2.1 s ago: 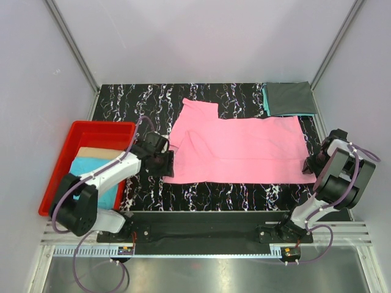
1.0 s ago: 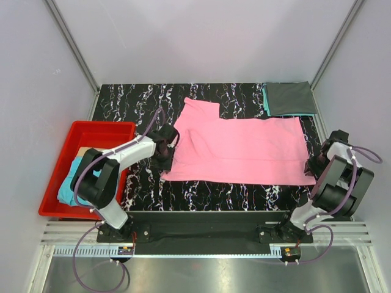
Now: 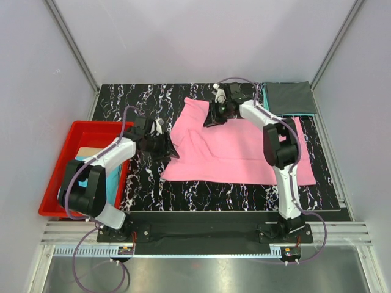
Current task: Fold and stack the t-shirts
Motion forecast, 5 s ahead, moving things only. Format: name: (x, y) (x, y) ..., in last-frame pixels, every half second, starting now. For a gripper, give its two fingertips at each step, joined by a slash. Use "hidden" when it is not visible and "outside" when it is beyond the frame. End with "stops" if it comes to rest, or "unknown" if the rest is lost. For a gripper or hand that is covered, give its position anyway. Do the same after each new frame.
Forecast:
robot's left gripper: (171, 159)/(178, 156) (171, 147)/(179, 144) (174, 136)/(181, 134) (174, 138)/(180, 135) (174, 137)/(180, 135) (174, 136)/(180, 134) (174, 136)/(180, 134) (169, 132)/(177, 130) (176, 168)/(184, 166) (164, 173)/(172, 171) (173, 162)/(182, 160)
robot's right gripper: (204, 126)/(207, 126) (199, 136)/(202, 136) (198, 136)/(201, 136) (199, 137)/(199, 137) (202, 134)/(202, 134) (210, 135)/(210, 135) (212, 130)/(212, 130) (221, 130)/(223, 131) (242, 155)/(242, 155) (258, 167)/(258, 167) (255, 160)/(258, 161)

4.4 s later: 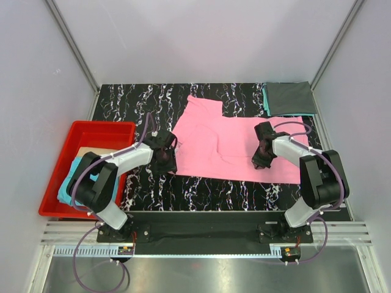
pink t-shirt: (239, 146) (240, 146) (240, 146) (230, 152) (227, 153) (228, 156) stops
robot's left gripper: (166, 174)/(174, 172) (166, 166)/(176, 164) (175, 168)/(184, 167) (162, 182)/(171, 180) (166, 176)/(176, 173) (161, 182)/(173, 180) (163, 124)/(177, 122) (168, 111)/(179, 110) (169, 106)/(178, 103) (178, 105)/(184, 103) (177, 105)/(184, 103)
robot's right gripper: (257, 168)/(257, 168) (256, 164)/(258, 165) (257, 139)/(262, 142) (272, 143)/(276, 146) (273, 170)/(273, 170) (279, 179)/(279, 179) (278, 139)/(283, 144) (282, 120)/(289, 126) (292, 118)/(298, 123) (289, 122)/(294, 126) (287, 125)/(293, 129)

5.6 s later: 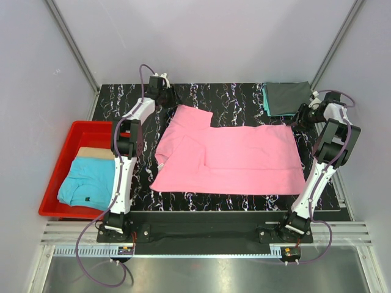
robot's left gripper: (176, 105)/(182, 103) (183, 102)/(183, 102) (183, 101)/(183, 101) (174, 105)/(180, 103) (175, 105)/(180, 104) (180, 104)/(180, 104) (172, 108)/(179, 105) (170, 113)/(177, 111) (169, 119)/(175, 118) (176, 122)/(176, 122) (173, 119)/(173, 119)
robot's right gripper: (287, 125)/(292, 129) (286, 124)/(291, 128) (288, 125)/(288, 125) (288, 125)/(288, 125) (288, 124)/(288, 124) (288, 125)/(288, 125) (288, 122)/(288, 122) (287, 121)/(287, 121) (287, 121)/(287, 121) (288, 122)/(288, 122) (293, 120)/(293, 120)

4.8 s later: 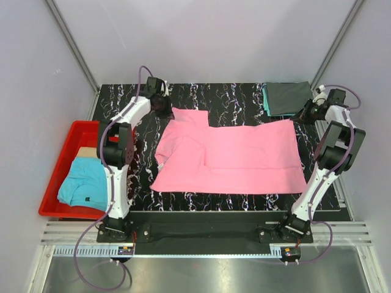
pink t-shirt: (228, 157) (229, 159) (229, 161) (229, 164) (229, 167) stops
robot's left gripper: (174, 118)/(174, 118) (170, 125)/(170, 125) (166, 126)/(166, 126) (163, 133)/(163, 133) (165, 146)/(165, 146) (162, 153)/(162, 153) (156, 156)/(164, 156) (169, 146)/(179, 146) (158, 151)/(168, 149) (161, 152)/(171, 150) (162, 151)/(170, 150)
robot's right gripper: (291, 119)/(291, 119) (296, 126)/(296, 126) (300, 130)/(300, 130) (303, 137)/(303, 137) (304, 146)/(304, 146) (305, 152)/(305, 152) (306, 153)/(310, 156) (279, 140)/(282, 143) (208, 141)/(215, 141) (196, 147)/(203, 146) (197, 148)/(203, 147)

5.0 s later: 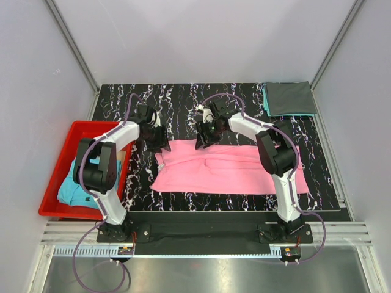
robot's left gripper: (162, 151)/(170, 150) (160, 152)/(168, 150) (165, 150)/(166, 149) (170, 148)/(170, 148) (168, 163)/(170, 163) (160, 158)/(168, 157) (161, 147)/(165, 146) (159, 147)/(166, 147) (160, 147)/(166, 147) (164, 146)/(164, 146) (167, 146)/(167, 146)
robot's right gripper: (197, 148)/(203, 147) (198, 148)/(205, 146) (198, 148)/(202, 147) (200, 148)/(200, 148) (203, 137)/(206, 137) (203, 139)/(208, 138) (198, 143)/(203, 142) (198, 143)/(203, 141) (198, 141)/(203, 139) (199, 140)/(203, 139) (207, 136)/(213, 135)

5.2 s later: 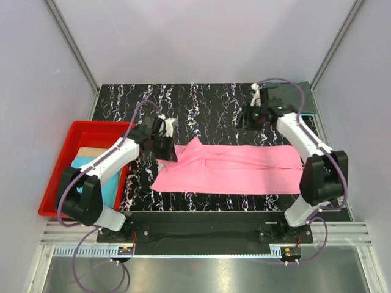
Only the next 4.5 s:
robot's left gripper: (177, 160)/(177, 160) (177, 175)/(177, 175) (173, 184)/(173, 184) (167, 189)/(169, 189) (168, 145)/(177, 144) (163, 147)/(171, 146) (165, 144)/(173, 142) (169, 146)/(177, 143) (172, 142)/(179, 139) (175, 145)/(184, 143)
robot's right gripper: (237, 128)/(243, 129) (262, 134)/(268, 136) (282, 135)/(288, 139) (296, 141)/(302, 147) (303, 161)/(306, 167) (300, 163)/(303, 169) (299, 165)/(301, 169) (302, 162)/(303, 165) (307, 165)/(307, 165) (304, 158)/(305, 160)

